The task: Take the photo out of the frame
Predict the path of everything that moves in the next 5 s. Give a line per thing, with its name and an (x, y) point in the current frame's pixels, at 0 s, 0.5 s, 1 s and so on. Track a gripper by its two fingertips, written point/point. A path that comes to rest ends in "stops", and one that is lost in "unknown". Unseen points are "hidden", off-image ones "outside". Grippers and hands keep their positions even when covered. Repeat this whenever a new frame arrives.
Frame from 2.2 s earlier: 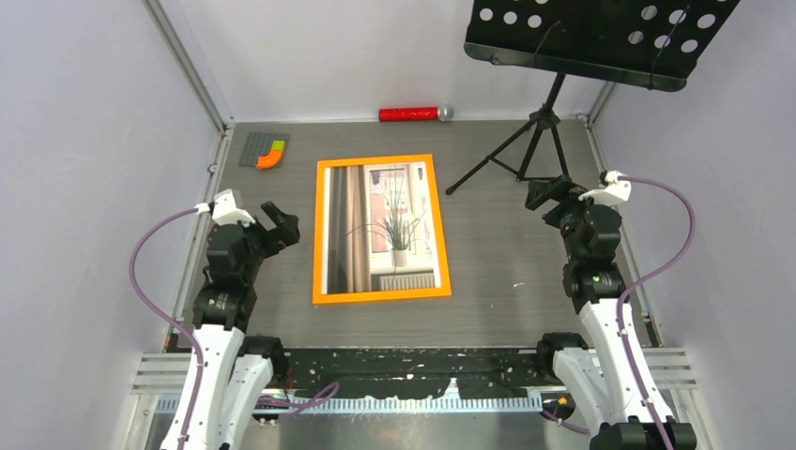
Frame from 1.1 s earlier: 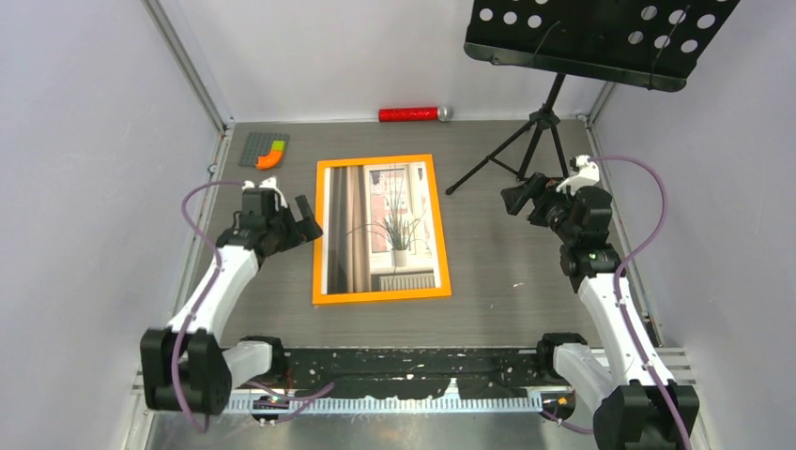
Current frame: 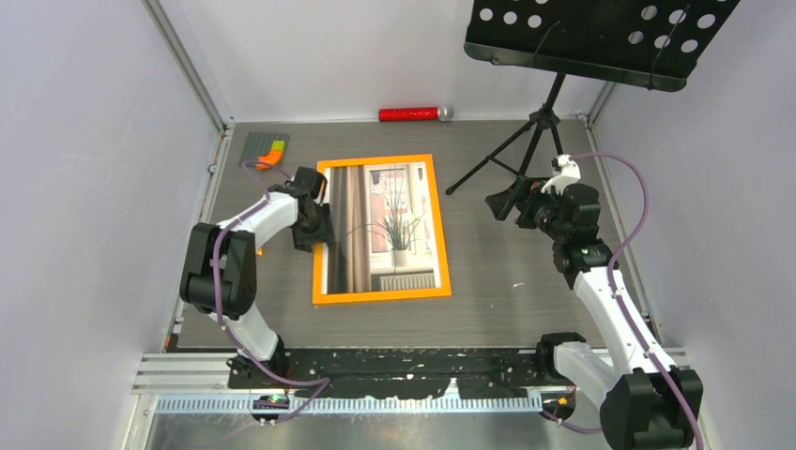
orange picture frame: (381, 227) (388, 227) (390, 230) (390, 231) (392, 228) (396, 204) (404, 168) (414, 200) (411, 225) (400, 247) (399, 247)
robot's left gripper: (311, 249)/(329, 246) (328, 252)/(329, 252) (327, 249)/(329, 248) (327, 250)/(330, 249) (329, 251)/(332, 250) (302, 215)/(337, 200) (247, 211)/(284, 198) (281, 204)/(318, 193) (305, 228)/(340, 216) (305, 258)/(337, 243) (308, 283)/(337, 264)
robot's right gripper: (488, 198)/(516, 203) (489, 197)/(517, 200) (408, 286)/(416, 247) (373, 319)/(367, 279) (374, 294)/(371, 271) (375, 269)/(376, 260) (431, 197)/(442, 191) (451, 203)/(459, 201) (463, 228)/(467, 232) (453, 253)/(473, 270) (470, 221)/(504, 228)

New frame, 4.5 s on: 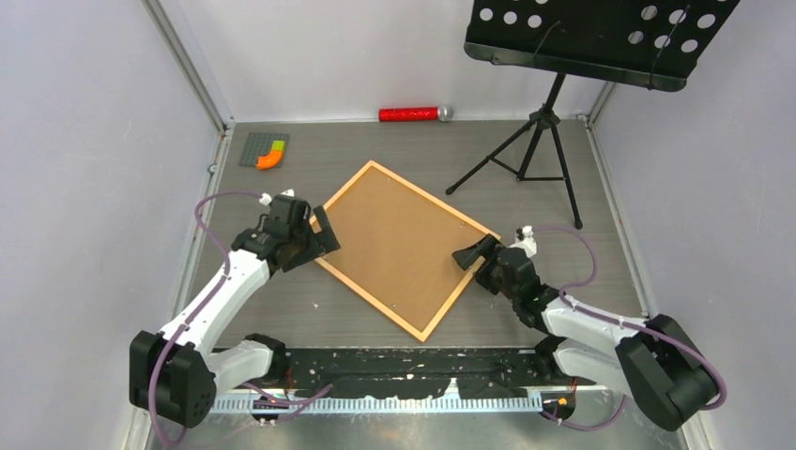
orange picture frame: (399, 247) (399, 247) (401, 245) (407, 233) (404, 239) (400, 244) (402, 250) stops
robot's left gripper: (304, 259)/(337, 244) (309, 283)/(338, 263) (328, 261)/(347, 248) (338, 232)/(342, 230) (335, 223)/(339, 222) stops
robot's right gripper: (455, 254)/(475, 270) (468, 218)/(502, 224) (442, 222)/(472, 220) (453, 241)/(484, 237) (466, 223)/(496, 224) (446, 262)/(472, 258) (446, 264)/(476, 252) (367, 288)/(364, 261) (357, 296)/(353, 281) (347, 297)/(345, 288) (345, 292)/(345, 291)

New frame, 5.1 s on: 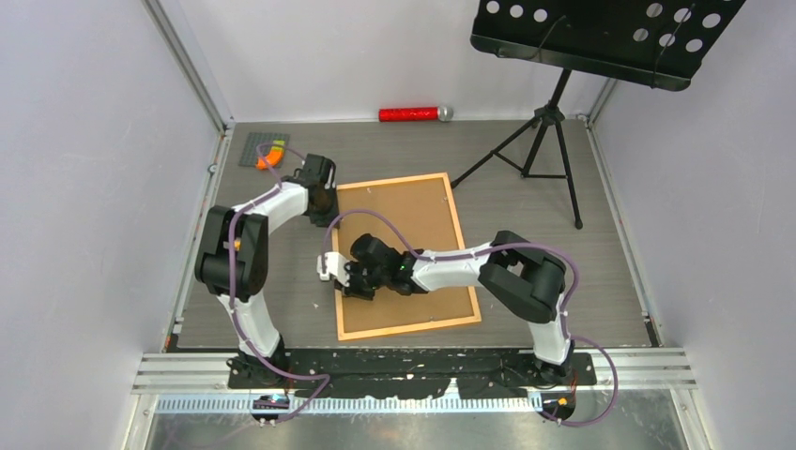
orange picture frame: (400, 254) (400, 254) (402, 249) (404, 244) (408, 255) (411, 267) (414, 280) stops
robot's left gripper: (335, 226)/(338, 226) (335, 226)/(338, 226) (334, 226)/(336, 225) (334, 228)/(337, 227) (336, 247)/(339, 246) (332, 257)/(352, 254) (327, 220)/(343, 214) (336, 230)/(345, 227) (344, 234)/(345, 233) stops
robot's right gripper: (345, 292)/(346, 291) (346, 290)/(347, 288) (351, 285)/(352, 284) (363, 283)/(365, 282) (361, 254)/(382, 235) (374, 250)/(384, 225) (357, 253)/(359, 228) (353, 258)/(352, 233) (362, 261)/(360, 236) (356, 255)/(353, 234) (351, 257)/(348, 237)

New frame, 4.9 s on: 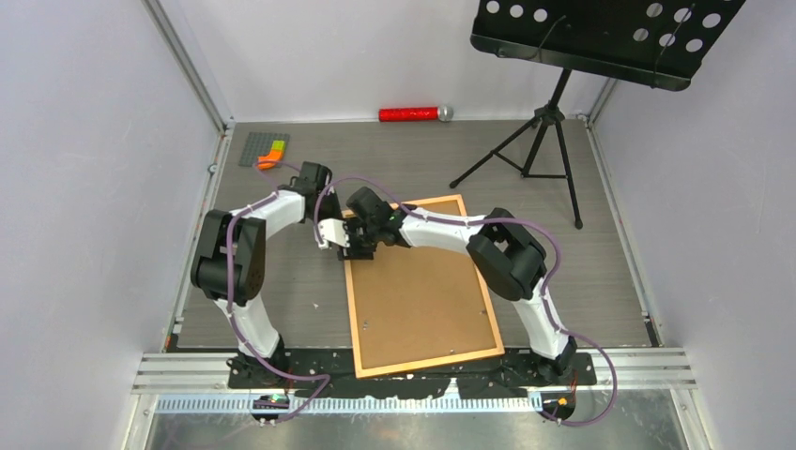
robot's left gripper: (347, 233)/(348, 233) (347, 233)/(348, 233) (345, 233)/(346, 233) (345, 233)/(346, 233) (345, 233)/(346, 232) (346, 215)/(353, 211) (347, 207)/(360, 200) (361, 214)/(364, 212) stops
robot's right gripper: (351, 257)/(348, 237) (351, 251)/(349, 238) (349, 245)/(349, 238) (351, 244)/(351, 242) (352, 248)/(352, 247) (358, 229)/(360, 227) (354, 227)/(361, 219) (354, 233)/(360, 224) (359, 229)/(367, 219) (362, 227)/(366, 223) (364, 224)/(365, 223)

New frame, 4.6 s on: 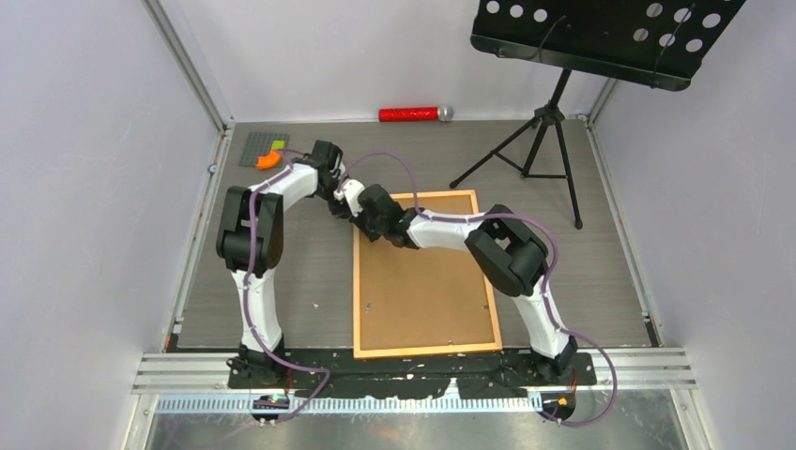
orange picture frame: (422, 271) (421, 271) (421, 271) (420, 271) (418, 271) (413, 267) (420, 261) (432, 260) (432, 260) (435, 261) (442, 263)
robot's left gripper: (363, 218)/(364, 218) (362, 218)/(363, 218) (355, 213)/(367, 207) (336, 201)/(364, 190) (347, 224)/(356, 221) (340, 241)/(341, 240) (341, 259)/(342, 258) (326, 293)/(360, 285) (327, 243)/(352, 235) (341, 252)/(350, 249) (349, 261)/(354, 260)
robot's right gripper: (363, 226)/(364, 225) (364, 224)/(365, 223) (368, 210)/(391, 196) (464, 233)/(498, 232) (461, 236)/(474, 235) (458, 228)/(461, 227) (436, 199)/(439, 196) (398, 205)/(413, 180) (415, 195)/(441, 178) (410, 189)/(434, 179) (376, 235)/(395, 214)

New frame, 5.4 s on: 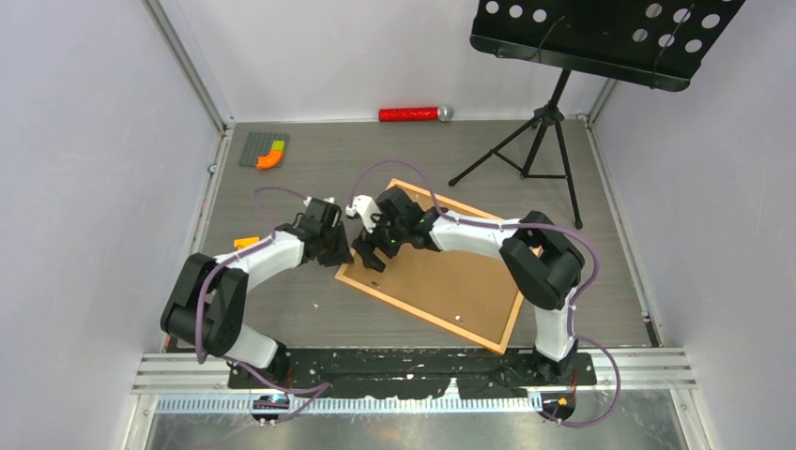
robot's left gripper: (346, 263)/(351, 262) (335, 285)/(340, 283) (336, 289)/(341, 287) (342, 291)/(346, 289) (348, 290)/(352, 288) (348, 290)/(353, 287) (346, 284)/(350, 282) (348, 282)/(351, 280) (348, 282)/(352, 280) (335, 298)/(350, 289) (324, 234)/(356, 221)
robot's right gripper: (366, 264)/(380, 238) (356, 274)/(365, 248) (343, 270)/(348, 250) (355, 271)/(361, 253) (358, 276)/(361, 258) (358, 269)/(360, 261) (357, 261)/(357, 260) (360, 256)/(361, 255) (361, 254)/(367, 253) (356, 230)/(389, 220) (383, 212)/(412, 204)

